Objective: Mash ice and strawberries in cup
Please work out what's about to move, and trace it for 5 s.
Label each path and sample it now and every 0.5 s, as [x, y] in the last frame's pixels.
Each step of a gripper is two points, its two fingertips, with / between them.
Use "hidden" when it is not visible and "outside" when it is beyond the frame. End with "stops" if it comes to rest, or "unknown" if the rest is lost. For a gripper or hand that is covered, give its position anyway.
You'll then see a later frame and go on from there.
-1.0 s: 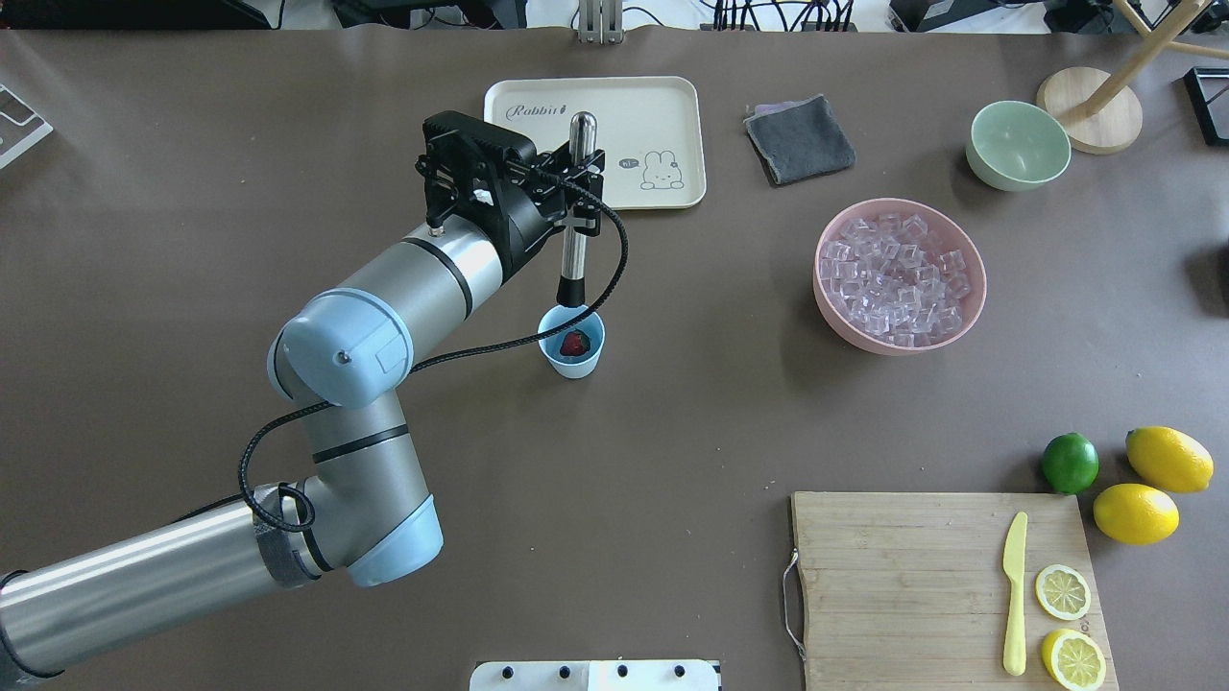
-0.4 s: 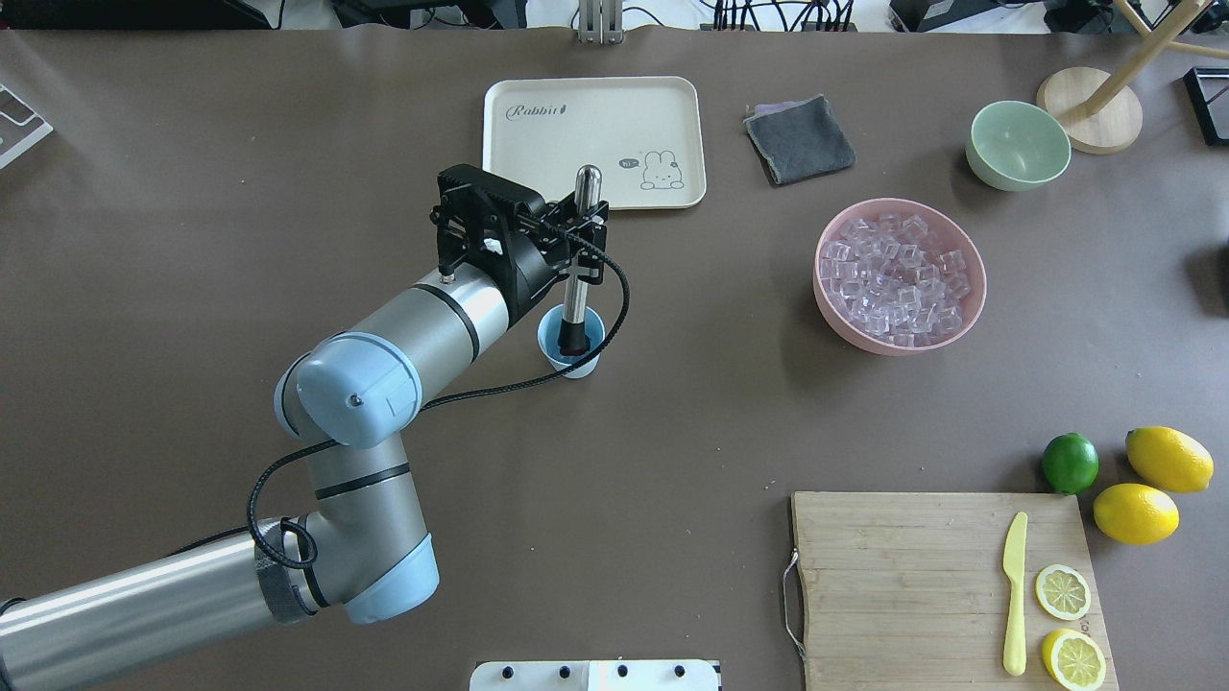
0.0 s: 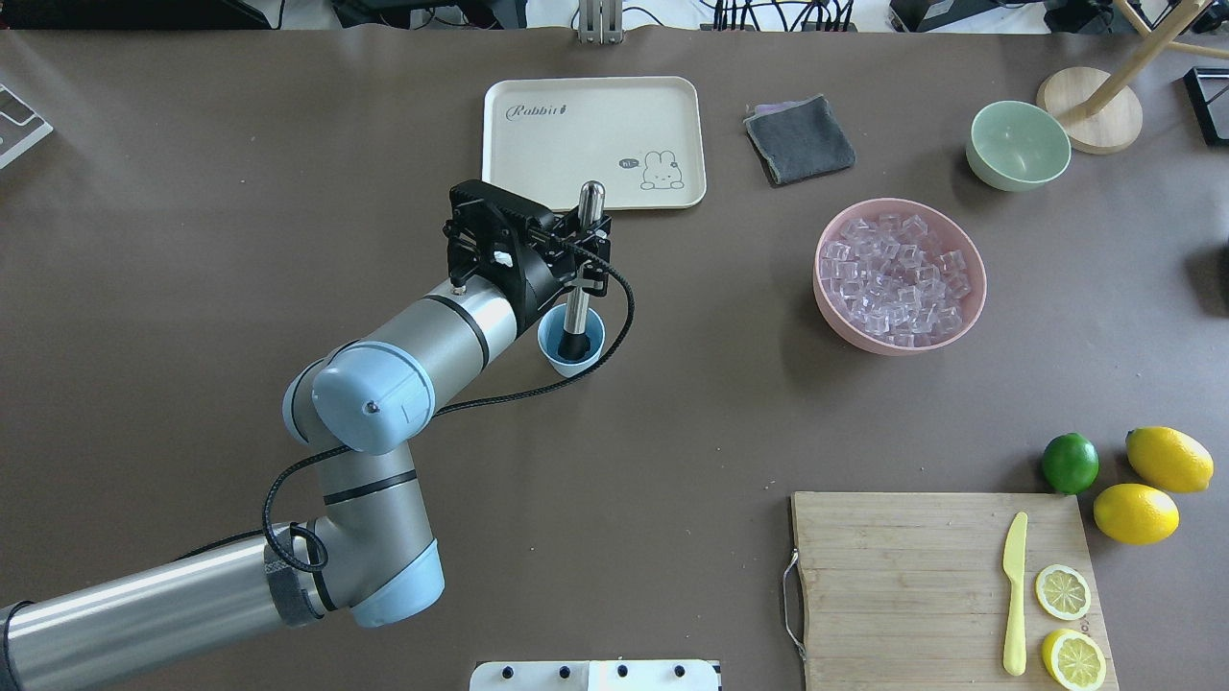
steel muddler with black tip: [582, 273] [564, 176] [344, 129] [92, 190] [8, 263] [11, 292] [24, 316] [35, 336] stops
robot's left gripper: [587, 210]/[608, 219] [577, 114]/[600, 122] [362, 61]/[382, 62] [104, 134]/[123, 130] [8, 227]/[29, 227] [1, 265]/[21, 267] [36, 279]/[63, 283] outside outside outside outside

